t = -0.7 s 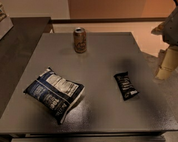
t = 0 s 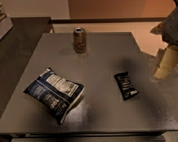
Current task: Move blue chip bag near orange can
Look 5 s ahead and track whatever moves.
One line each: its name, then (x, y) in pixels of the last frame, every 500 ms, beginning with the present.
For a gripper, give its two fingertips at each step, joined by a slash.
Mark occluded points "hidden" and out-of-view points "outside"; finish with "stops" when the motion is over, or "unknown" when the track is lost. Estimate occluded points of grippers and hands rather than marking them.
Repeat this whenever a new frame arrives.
blue chip bag: (55, 93) (55, 93) (55, 93) (55, 93) (55, 93) (55, 93) (55, 93) (52, 90) (57, 84) (67, 75) (80, 66)
robot gripper: (154, 80)/(152, 32) (133, 84)/(133, 36) (112, 87)/(113, 41) (93, 96)/(95, 49) (80, 104)/(82, 58) (73, 109)/(75, 65) (70, 111)/(71, 71) (67, 101)/(67, 88) (71, 90)/(71, 85) (80, 78)/(80, 74) (91, 69)/(91, 64)

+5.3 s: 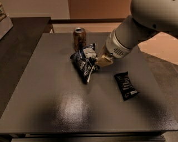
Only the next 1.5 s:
blue chip bag: (86, 62) (89, 58) stops
robot gripper: (96, 64)/(97, 60) (99, 60)/(100, 56) (100, 63)/(102, 51) (99, 70)/(104, 46)

